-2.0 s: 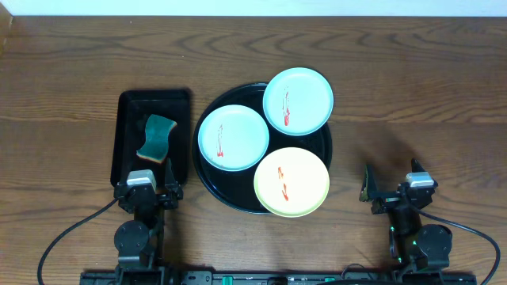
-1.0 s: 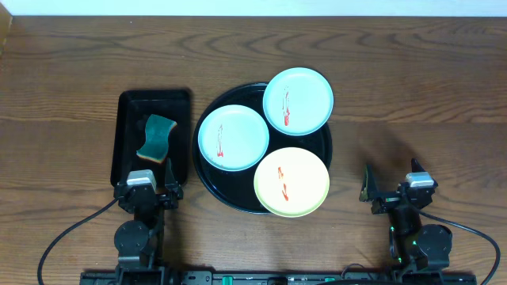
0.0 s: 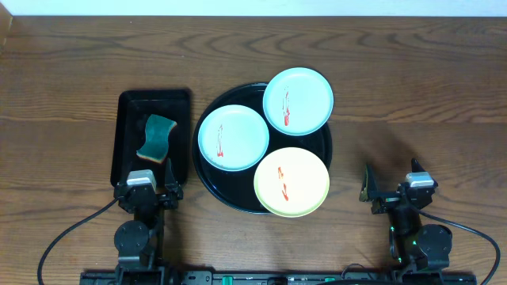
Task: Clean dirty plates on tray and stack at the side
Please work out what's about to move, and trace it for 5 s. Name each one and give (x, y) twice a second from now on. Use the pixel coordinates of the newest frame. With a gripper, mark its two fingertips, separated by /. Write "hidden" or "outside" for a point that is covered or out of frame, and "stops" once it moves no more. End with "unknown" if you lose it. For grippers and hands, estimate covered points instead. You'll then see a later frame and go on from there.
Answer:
robot's left gripper: (134, 164)/(168, 161) (134, 164)/(168, 161) (134, 164)/(168, 161) (134, 164)/(168, 161) (134, 164)/(168, 161) (134, 164)/(168, 161) (134, 166)/(168, 162) (124, 149)/(160, 143) (128, 139)/(164, 135) (125, 133)/(162, 129) (125, 125)/(164, 122)
robot's right gripper: (368, 164)/(411, 161) (368, 164)/(411, 161) (368, 164)/(411, 161) (368, 164)/(411, 161) (368, 164)/(411, 161) (367, 164)/(410, 160) (361, 167)/(403, 159) (370, 152)/(417, 142) (374, 137)/(423, 126) (359, 124)/(403, 109) (328, 126)/(365, 111)

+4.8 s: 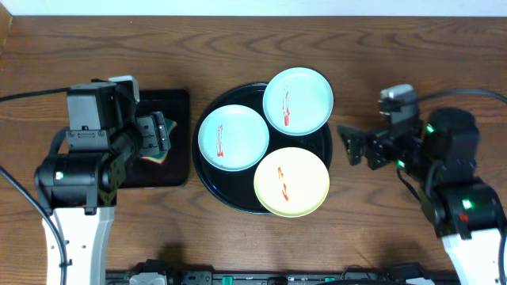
robot's left gripper: (124, 125)/(161, 121) (127, 127)/(171, 123) (122, 134)/(165, 128) (119, 138)/(160, 130) (119, 136)/(160, 128) (118, 132)/(159, 124) (118, 132)/(159, 124) (119, 132)/(160, 124) (122, 132)/(162, 125) (132, 133)/(165, 131) (140, 136)/(168, 140)
robot's right gripper: (340, 127)/(380, 111) (319, 125)/(353, 111) (283, 119)/(314, 107) (256, 115)/(292, 109) (260, 115)/(284, 112) (262, 115)/(277, 113) (260, 122)/(269, 121) (263, 135)/(270, 135) (265, 137)/(265, 137) stops

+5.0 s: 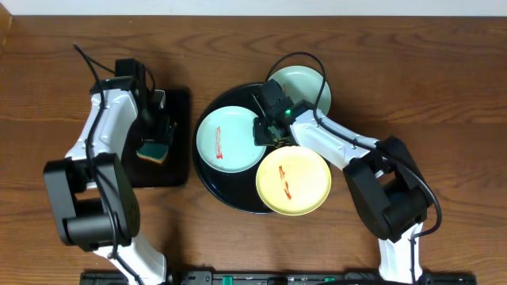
green sponge: (157, 139) (156, 139) (154, 130) (163, 125) (188, 126) (209, 126) (218, 130) (218, 143) (217, 141) (217, 134) (217, 128)
light blue plate: (296, 100) (296, 100) (296, 100) (296, 100) (296, 100) (296, 100) (296, 100) (286, 94) (287, 96) (291, 99) (296, 103)
yellow plate: (293, 180) (293, 180) (293, 180) (293, 180) (293, 180) (293, 180) (293, 180) (303, 173) (301, 174) (295, 179) (289, 183)
robot's left gripper: (140, 136)/(168, 140) (152, 139)/(163, 141) (156, 138)/(158, 138) (151, 126)/(153, 126) (177, 121)/(179, 121) (210, 126)/(212, 125) (217, 125)/(219, 125) (215, 148)/(217, 147) (220, 146)/(222, 145) (213, 122)/(215, 121) (213, 116)/(214, 115)

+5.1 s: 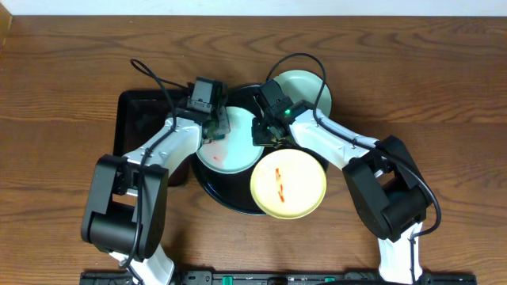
green sponge: (217, 127) (215, 132) (212, 137) (222, 139) (226, 137) (218, 143) (225, 137) (225, 142) (224, 141) (225, 131) (217, 127)
yellow plate: (288, 184) (290, 183) (292, 182) stops
robot's left gripper: (213, 124)/(215, 124) (217, 151)/(219, 151) (210, 137)/(212, 137) (213, 147)/(215, 146) (222, 134)/(224, 134) (211, 144)/(213, 144) (229, 141)/(231, 141) (212, 135)/(214, 135) (234, 134)/(236, 134) (218, 127)/(220, 127) (225, 140)/(227, 140)

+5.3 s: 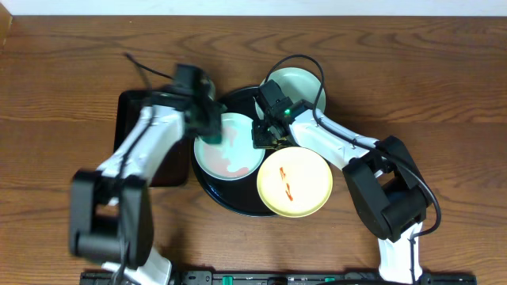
green sponge: (212, 123) (181, 104) (181, 105) stops
light blue plate: (229, 146) (237, 145) (244, 126) (251, 108) (258, 116) (295, 118) (354, 117) (376, 130) (371, 141) stops
robot's left gripper: (213, 125)/(215, 125) (181, 104)/(183, 103) (179, 104)/(181, 103) (179, 107)/(181, 106) stops
robot's right gripper: (263, 141)/(263, 141) (270, 132)/(270, 132) (274, 106)/(274, 106) (270, 96)/(270, 96) (274, 105)/(274, 105) (308, 107)/(308, 107) (412, 111)/(412, 111) (409, 147)/(409, 148) (391, 133)/(403, 140) (336, 140)/(344, 141) (327, 147)/(334, 148)

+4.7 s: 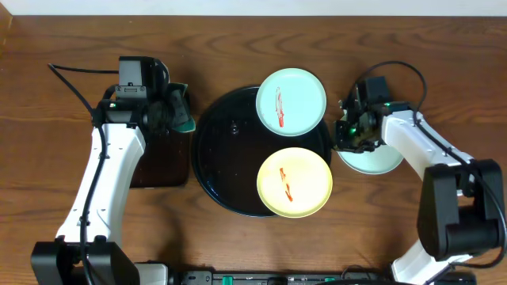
green sponge: (181, 108) (181, 108) (181, 108) (181, 108) (181, 108) (181, 109) (181, 110) (181, 112) (184, 117) (196, 130) (212, 142)
light blue plate: (371, 141) (367, 143) (381, 147) stops
light blue plate: (292, 102) (292, 102) (303, 102) stops
yellow plate: (295, 182) (295, 182) (311, 181) (312, 180) (312, 180) (309, 181) (297, 181) (271, 174) (249, 167) (248, 164) (246, 162)
round black tray: (261, 150) (261, 150) (275, 150) stops
robot's left gripper: (179, 109)/(181, 109) (179, 109)/(181, 109) (179, 109)/(181, 109) (179, 109)/(181, 109) (179, 109)/(181, 109) (179, 110)/(182, 109) (179, 111)/(182, 110) (179, 112)/(182, 111) (180, 119)/(182, 119) (196, 131)/(198, 130) (211, 146)/(213, 145)
robot's right gripper: (331, 145)/(338, 146) (329, 148)/(336, 149) (342, 146)/(350, 147) (343, 130)/(358, 130) (340, 158)/(356, 160) (342, 177)/(346, 178) (335, 180)/(335, 180) (301, 165)/(301, 165) (276, 164)/(286, 164) (278, 157)/(281, 157) (279, 156)/(279, 156)

